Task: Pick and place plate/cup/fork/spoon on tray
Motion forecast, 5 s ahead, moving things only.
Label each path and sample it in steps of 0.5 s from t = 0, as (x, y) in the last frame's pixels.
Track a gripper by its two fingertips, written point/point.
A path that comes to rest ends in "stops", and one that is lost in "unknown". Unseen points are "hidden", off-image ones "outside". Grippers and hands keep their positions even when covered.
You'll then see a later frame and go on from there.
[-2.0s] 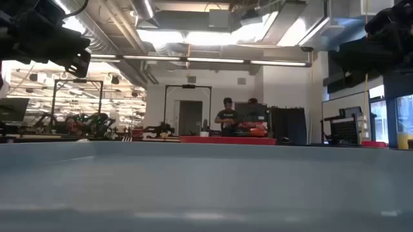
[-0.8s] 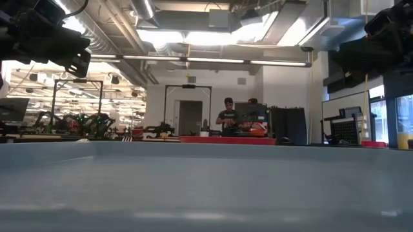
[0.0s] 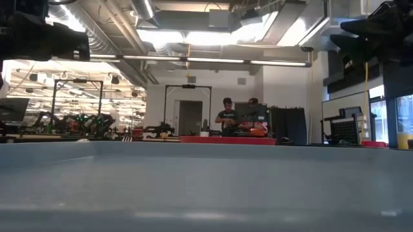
robot's left gripper: (82, 35)/(74, 33) (89, 5)/outside (106, 2)/outside (125, 11)/(123, 6) (159, 33)/(160, 30) (161, 40)/(162, 37) stops
robot's right gripper: (336, 35)/(327, 46) (336, 37)/(326, 47) (335, 12)/(327, 22) (306, 27)/(302, 36) (277, 58)/(281, 61) (267, 102)/(272, 105) (253, 124)/(259, 126) (263, 142)/(269, 143) (261, 150)/(268, 151) (255, 152)/(260, 153) (245, 148)/(246, 148)

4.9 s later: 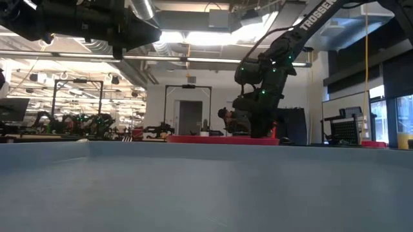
red plate: (223, 141) (226, 128) (248, 102) (258, 126) (269, 150) (271, 156) (269, 156) (266, 156) (261, 156) (256, 161) (256, 164)
robot's right gripper: (247, 149)/(248, 149) (237, 125)/(237, 125) (257, 93)/(257, 93) (270, 99)/(270, 99) (255, 106)/(255, 106) (258, 117)/(258, 117) (257, 117)/(258, 117) (254, 115)/(254, 116) (255, 116)/(256, 116) (262, 128)/(264, 129) (254, 126)/(256, 128)

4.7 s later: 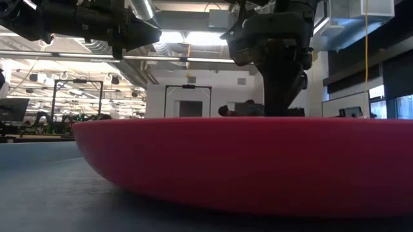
robot's right gripper: (262, 127)/(265, 130) (241, 119)/(243, 120) (254, 81)/(255, 78) (308, 77)/(312, 74) (282, 54)/(280, 60) (292, 35)/(286, 42) outside/(332, 1) (301, 58)/(292, 66) (313, 59)/(305, 66) (327, 63)/(319, 69) (330, 73)/(323, 78)

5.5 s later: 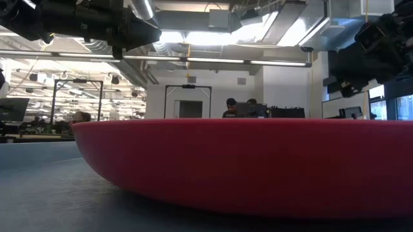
robot's left gripper: (161, 37)/(162, 34) (162, 35)/(163, 31) (162, 37)/(163, 32) (144, 71)/(148, 69) (132, 96)/(136, 95) (119, 131)/(124, 132) (114, 136)/(120, 137) (112, 150)/(118, 151) (113, 153)/(116, 154) (114, 146)/(114, 146) (122, 133)/(122, 133)

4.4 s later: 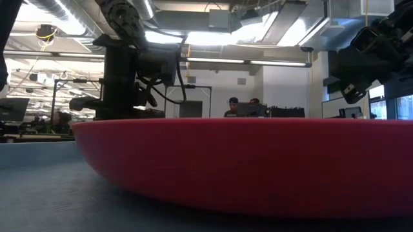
red plate: (256, 164) (256, 164) (256, 164) (256, 164) (256, 164) (256, 164) (263, 163) (265, 163) (268, 163) stops
orange-handled fork: hidden hidden (110, 110) (75, 130) (79, 170) (76, 170) (86, 169) (89, 169) (92, 169) stops
blue-grey tray: (208, 188) (208, 188) (208, 188) (208, 188) (208, 188) (208, 188) (214, 187) (216, 186) stops
robot's left gripper: (114, 150)/(114, 150) (118, 137)/(118, 137) (131, 116)/(131, 116) (100, 139)/(100, 139) (104, 165)/(106, 165) (108, 166)/(112, 165) (118, 163)/(122, 162) (120, 163)/(124, 162) (125, 162)/(130, 162) (122, 163)/(133, 161) (115, 145)/(128, 142)

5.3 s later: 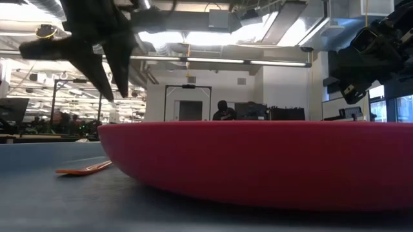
orange-handled spoon: (81, 142) (81, 142) (81, 142) (81, 142) (81, 142) (81, 142) (80, 142) (83, 137) (96, 123) (107, 115) (108, 115)
robot's left gripper: (116, 100)/(127, 98) (86, 94)/(96, 95) (64, 123)/(74, 124) (60, 136)/(69, 137) (63, 140)/(72, 141) (59, 151)/(67, 152) (66, 151)/(67, 152) (80, 144)/(81, 144) (106, 120)/(106, 120) (120, 122)/(120, 122) (120, 119)/(120, 119)

